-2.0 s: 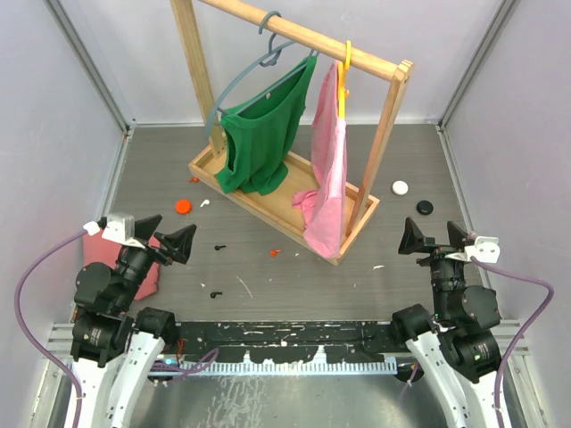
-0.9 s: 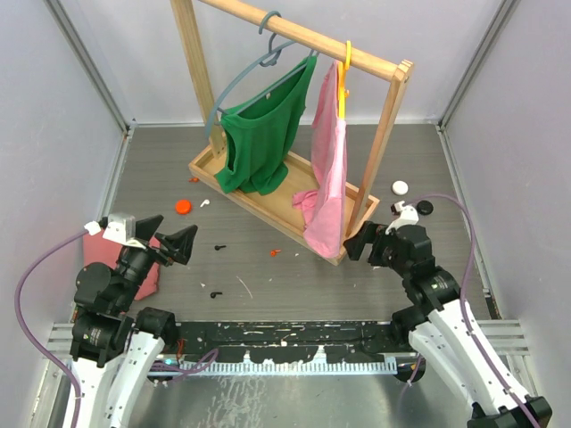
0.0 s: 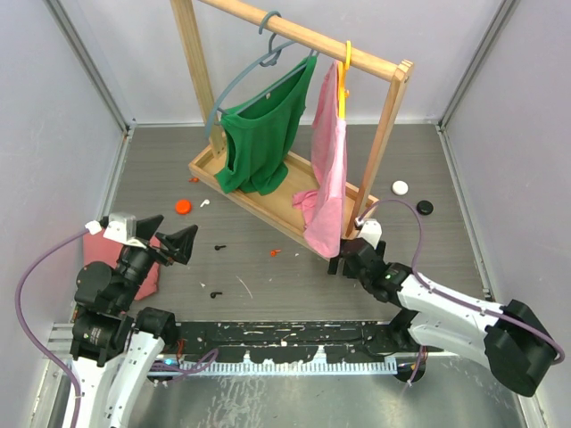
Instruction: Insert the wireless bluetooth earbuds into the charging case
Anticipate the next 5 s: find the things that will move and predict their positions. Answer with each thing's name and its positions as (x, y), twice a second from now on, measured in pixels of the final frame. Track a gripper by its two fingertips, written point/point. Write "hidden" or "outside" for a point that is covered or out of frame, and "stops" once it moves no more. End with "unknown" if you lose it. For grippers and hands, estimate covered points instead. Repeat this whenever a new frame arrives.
wooden clothes rack: (294, 134) (289, 123) (284, 112) (276, 102) (273, 96) (271, 93) stops
green top on blue hanger: (263, 132) (262, 126) (259, 122) (253, 115) (251, 111) (250, 108) (250, 108) (250, 108) (250, 107) (250, 104) (249, 96)
pink shirt on yellow hanger: (327, 168) (332, 146) (332, 126) (325, 111) (322, 98) (319, 92) (322, 92) (325, 92) stops
robot's left gripper: (164, 215)/(196, 223) (165, 215)/(197, 224) (165, 214)/(197, 223) (165, 214)/(197, 222) (163, 214)/(196, 222) (162, 214)/(195, 220) (165, 212)/(197, 213) (193, 206)/(219, 194) (198, 186)/(217, 167) (200, 174)/(216, 155) (197, 169)/(215, 151)
robot's right gripper: (334, 260)/(364, 262) (343, 241)/(373, 245) (338, 222)/(366, 226) (331, 205)/(358, 210) (325, 191)/(352, 197) (318, 182)/(344, 188) (324, 190)/(351, 196) (330, 206)/(357, 211) (323, 212)/(350, 214) (327, 211)/(355, 212) (326, 210)/(355, 212)

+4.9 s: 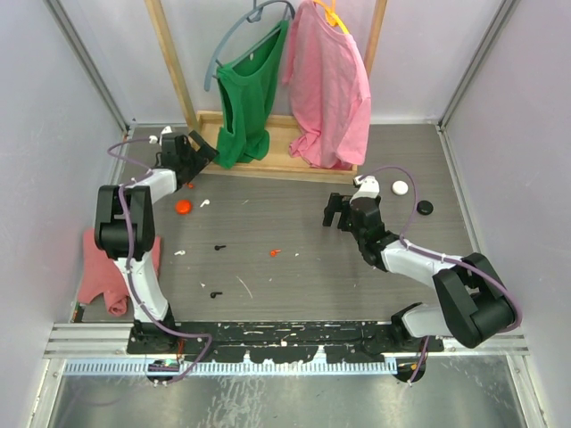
orange charging case: (183, 207) (183, 207) (183, 207) (183, 207) (183, 207) (185, 207) (187, 208) (189, 210) (215, 210) (243, 212) (268, 214)
robot's left gripper: (199, 169)/(217, 152) (174, 170)/(199, 156) (161, 193)/(192, 187) (169, 199)/(196, 197) (175, 205)/(193, 203) (179, 207)/(195, 205) (180, 207)/(197, 205) (185, 211)/(198, 209) (202, 206)/(215, 202) (242, 213)/(254, 207) (264, 215)/(273, 206)
robot's right gripper: (327, 210)/(355, 212) (325, 210)/(353, 211) (320, 211)/(348, 210) (318, 212)/(347, 210) (319, 215)/(348, 212) (315, 213)/(345, 210) (314, 215)/(343, 212) (310, 217)/(339, 213) (297, 217)/(323, 209) (286, 222)/(309, 210) (279, 224)/(301, 210)

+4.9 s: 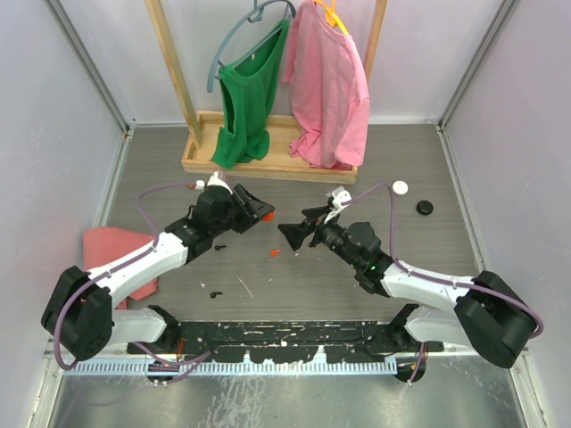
orange charging case: (267, 214) (278, 210) (282, 210) (283, 210) (285, 213) (290, 216) (288, 229) (286, 237) (284, 243) stops
robot's left gripper: (262, 216)/(271, 208) (274, 215)/(282, 207) (278, 215)/(286, 207) (279, 217)/(286, 209) (266, 215)/(279, 204) (251, 212)/(273, 222) (266, 226)/(279, 245) (278, 233)/(281, 250) (284, 243)/(284, 251) stops
robot's right gripper: (280, 225)/(302, 211) (276, 222)/(294, 209) (277, 218)/(290, 209) (281, 214)/(287, 210) (284, 215)/(289, 211) (289, 220)/(294, 214) (290, 235)/(293, 228) (289, 244)/(291, 237) (286, 248)/(288, 241) (285, 250)/(287, 243) (283, 250)/(286, 236)

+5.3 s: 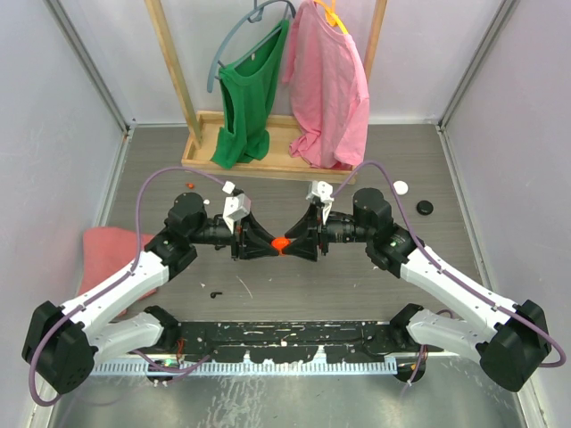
orange charging case: (280, 244) (280, 243) (280, 243) (278, 237) (279, 229) (287, 232) (289, 232) (288, 229) (288, 229) (291, 229) (294, 230)
robot's left gripper: (279, 245)/(279, 251) (278, 244)/(278, 250) (277, 246)/(277, 252) (273, 240)/(275, 246) (274, 227)/(275, 233) (285, 237)/(286, 243) (286, 235)/(287, 241) (285, 232)/(286, 239) (286, 233)/(287, 239) (288, 233)/(288, 239) (278, 232)/(282, 249)
robot's right gripper: (283, 249)/(286, 234) (284, 246)/(288, 232) (285, 238)/(290, 224) (287, 238)/(293, 219) (291, 253)/(295, 228) (289, 244)/(291, 226) (289, 243)/(291, 224) (289, 242)/(291, 224) (289, 241)/(289, 229) (290, 241)/(290, 232) (295, 240)/(296, 232)

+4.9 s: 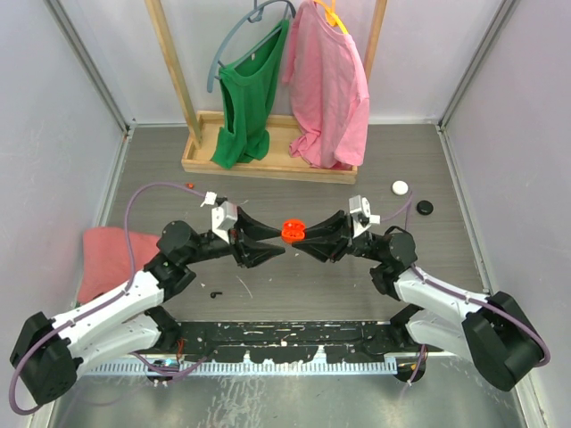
orange charging case: (293, 231) (303, 226) (314, 221) stops
robot's left gripper: (281, 233)/(284, 247) (262, 234)/(274, 244) (258, 243)/(276, 247) (262, 248)/(280, 255) (257, 246)/(274, 254) (243, 237)/(260, 244) (254, 240)/(273, 242) (258, 249)/(278, 252) (254, 249)/(268, 251) (259, 243)/(271, 245) (263, 246)/(272, 247)
robot's right gripper: (293, 241)/(294, 233) (304, 236)/(307, 229) (315, 228)/(320, 222) stops

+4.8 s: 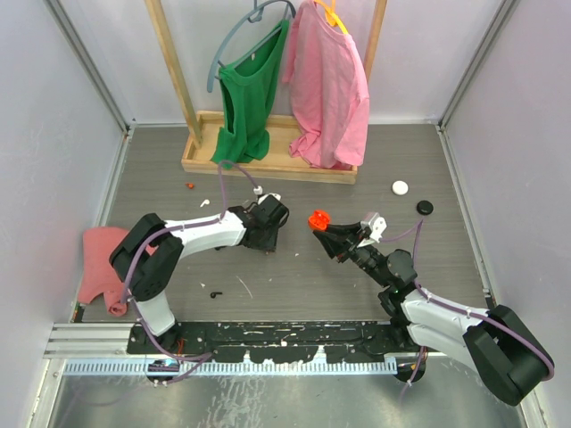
orange charging case: (319, 220) (318, 220) (317, 221) (313, 223) (307, 221) (299, 218) stops
robot's left gripper: (262, 246)/(271, 247) (264, 245)/(272, 247) (267, 243)/(272, 244) (264, 241)/(268, 241) (270, 221)/(273, 221) (280, 209)/(283, 209) (297, 211)/(301, 212) (300, 209)/(303, 209) (301, 209)/(304, 210) (300, 212)/(303, 213) (295, 214)/(299, 215)
robot's right gripper: (315, 229)/(321, 224) (315, 229)/(321, 224) (314, 230)/(320, 225) (311, 232)/(316, 226) (306, 231)/(310, 225) (297, 227)/(301, 221) stops

